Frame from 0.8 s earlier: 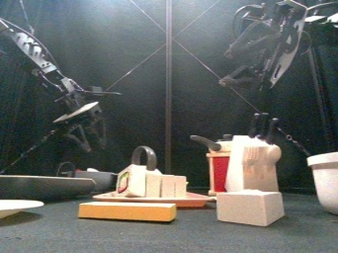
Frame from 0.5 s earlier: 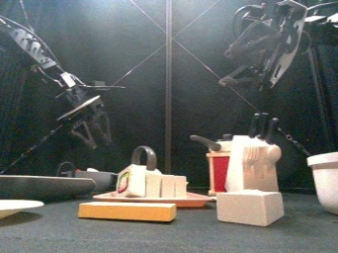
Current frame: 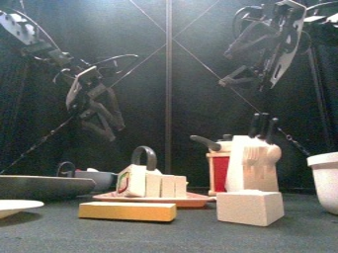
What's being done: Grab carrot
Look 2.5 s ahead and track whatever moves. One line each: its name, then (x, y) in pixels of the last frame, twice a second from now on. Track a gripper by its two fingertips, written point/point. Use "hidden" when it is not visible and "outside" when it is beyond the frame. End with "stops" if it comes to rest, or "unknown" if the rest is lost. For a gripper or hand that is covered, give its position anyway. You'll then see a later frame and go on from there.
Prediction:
left gripper: (112, 140)/(122, 129) (128, 161)/(135, 157) (133, 170)/(138, 166) (137, 180)/(141, 175) (139, 184)/(142, 179) (139, 183)/(142, 180)
right gripper: (220, 82)/(225, 54) (221, 86)/(228, 59) (222, 87)/(228, 60) (223, 88)/(229, 61) (224, 89)/(230, 63) (224, 90)/(230, 63)

